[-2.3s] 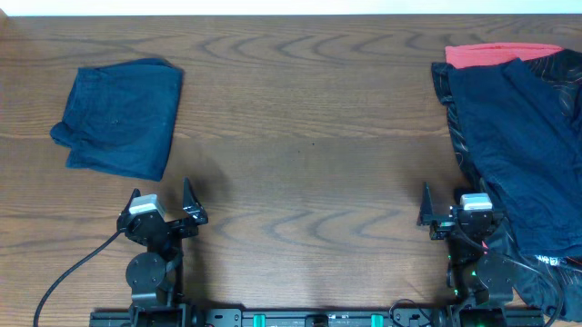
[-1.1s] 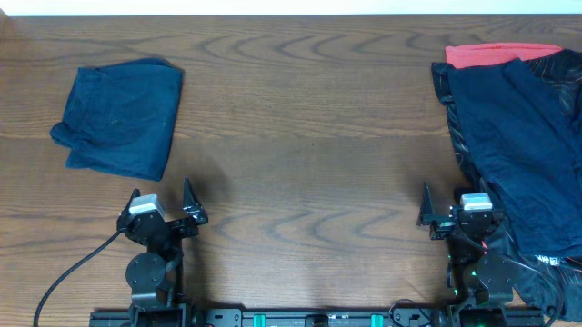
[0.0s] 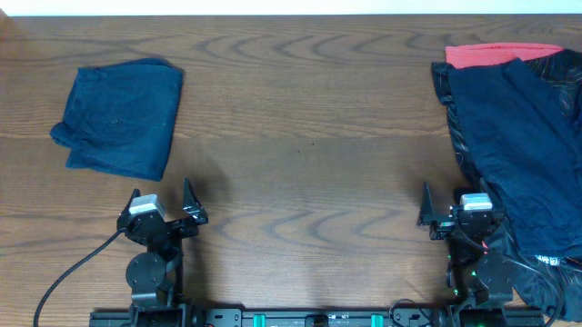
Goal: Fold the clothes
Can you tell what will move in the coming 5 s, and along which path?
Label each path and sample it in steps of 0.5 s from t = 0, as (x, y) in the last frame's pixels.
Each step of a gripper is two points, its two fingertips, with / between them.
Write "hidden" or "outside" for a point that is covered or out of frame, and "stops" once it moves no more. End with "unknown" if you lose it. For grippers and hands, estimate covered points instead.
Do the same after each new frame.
robot's left gripper: (139, 190)/(186, 180) (149, 196)/(195, 187) (147, 185)/(194, 175) (147, 181)/(195, 170) stops
robot's right gripper: (426, 183)/(479, 180) (426, 186)/(478, 185) (434, 176)/(487, 176) (460, 155)/(498, 161) (469, 154)/(502, 159) (480, 164)/(507, 168) (495, 164)/(495, 164) (512, 125)/(512, 125) (472, 151)/(487, 151) (475, 153)/(491, 154) (478, 155)/(492, 156)

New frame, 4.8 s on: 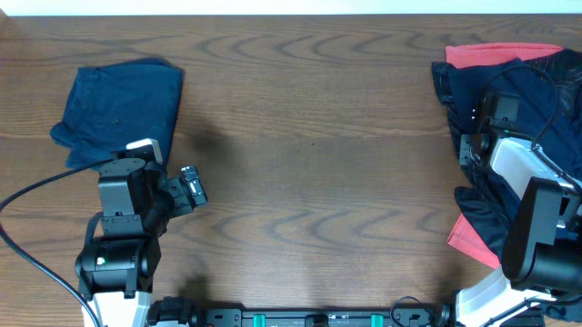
robot's right gripper: (478, 153)/(492, 154) (479, 160)/(488, 161) (490, 157)/(490, 157) (496, 151)/(500, 151) (497, 153)/(497, 153) (443, 122)/(443, 122) (427, 135)/(450, 132) (478, 154)/(499, 157) (466, 158)/(489, 160) (464, 157)/(488, 158) (478, 162)/(478, 162)

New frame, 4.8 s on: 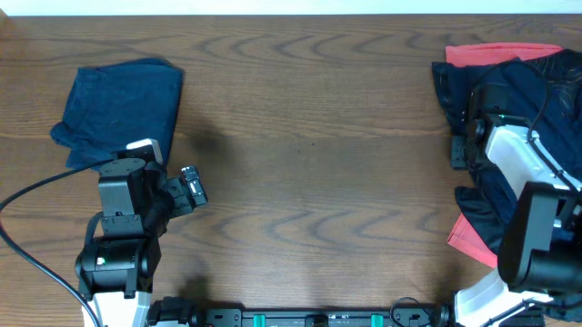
navy blue shorts: (527, 153) (527, 153) (486, 159) (438, 147) (410, 144) (411, 150) (411, 150) (368, 149) (317, 151) (287, 154) (285, 154)
robot's left gripper: (148, 182)/(195, 171) (148, 182)/(195, 171) (148, 182)/(195, 171) (148, 181)/(196, 170) (190, 181)/(232, 175) (270, 193)/(306, 188) (317, 210)/(339, 206) (305, 214)/(306, 214) (175, 116)/(208, 104) (199, 225)/(241, 210) (218, 259)/(249, 242)
robot's right gripper: (467, 161)/(484, 162) (481, 154)/(481, 154) (392, 152)/(392, 152) (299, 116)/(308, 114) (393, 122)/(425, 122) (439, 141)/(487, 151) (443, 144)/(488, 153) (445, 147)/(489, 157) (446, 150)/(488, 160) (434, 164)/(470, 171) (427, 174)/(463, 182)

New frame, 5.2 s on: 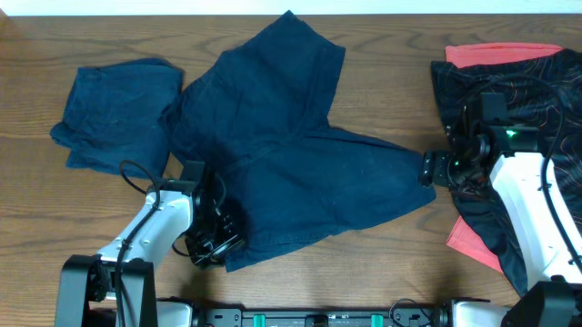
navy blue shorts: (285, 154) (282, 157) (280, 159) (280, 159) (280, 160) (280, 161) (279, 162) (277, 162) (281, 159) (295, 157) (294, 146)
robot's left gripper: (223, 262)/(245, 249) (203, 253)/(206, 251) (199, 268)/(230, 246) (209, 276)/(229, 250) (218, 260)/(223, 251) (222, 260)/(224, 256) (222, 260)/(225, 256) (221, 262)/(222, 262) (234, 260)/(235, 260) (222, 229)/(223, 229) (203, 192)/(204, 191)
robot's right gripper: (421, 178)/(458, 188) (406, 199)/(438, 214) (393, 209)/(427, 229) (391, 204)/(423, 225) (390, 206)/(423, 228) (388, 227)/(425, 254) (393, 226)/(405, 236) (409, 219)/(409, 219) (445, 169)/(445, 169) (455, 108)/(455, 108) (379, 52)/(379, 52)

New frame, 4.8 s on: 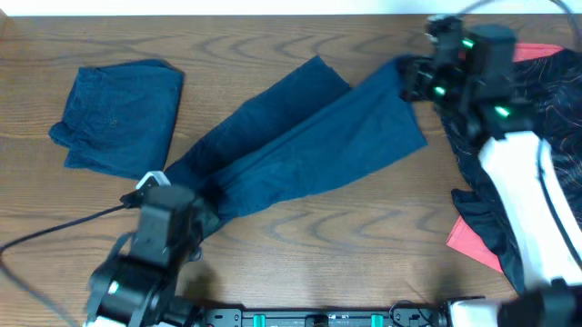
navy blue shorts: (296, 148) (290, 143) (283, 141) (276, 139) (274, 138) (273, 136) (272, 134) (272, 134) (272, 134) (302, 143) (320, 148)
robot's left gripper: (203, 201)/(204, 201) (196, 174)/(196, 173) (175, 177)/(189, 156) (158, 143)/(178, 126) (184, 161)/(202, 150) (192, 175)/(210, 166) (192, 180)/(210, 170) (192, 180)/(211, 170) (192, 180)/(211, 170) (192, 181)/(210, 173) (180, 182)/(220, 166)
robot's right gripper: (398, 61)/(398, 61) (358, 51)/(358, 51) (330, 56)/(344, 52) (379, 80)/(402, 81) (361, 110)/(379, 110) (340, 103)/(358, 102) (343, 86)/(362, 86) (348, 73)/(372, 69) (345, 88)/(348, 87) (402, 129)/(402, 129) (398, 131)/(430, 132)

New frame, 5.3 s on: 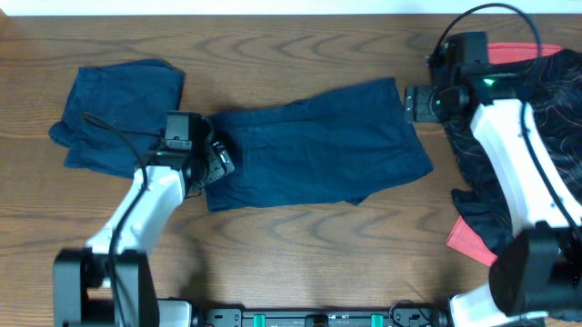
navy blue shorts: (319, 148) (319, 151) (313, 163) (288, 167) (276, 170) (270, 170) (269, 172) (286, 178) (301, 184) stops
robot's left gripper: (188, 179)/(225, 162) (224, 168)/(227, 167) (214, 184)/(215, 183) (205, 170)/(206, 170) (204, 145)/(205, 144) (202, 147)/(203, 146) (210, 148)/(211, 147) (271, 159)/(272, 158) (322, 168)/(323, 168) (312, 165)/(336, 160) (236, 126)/(260, 119)
robot's right gripper: (406, 107)/(445, 108) (409, 112)/(428, 112) (368, 132)/(368, 132) (285, 190)/(285, 190) (244, 199)/(244, 199) (301, 158)/(301, 158) (342, 181)/(342, 181) (343, 182)/(343, 182) (343, 183)/(343, 183) (348, 187)/(348, 187) (369, 122)/(369, 122)

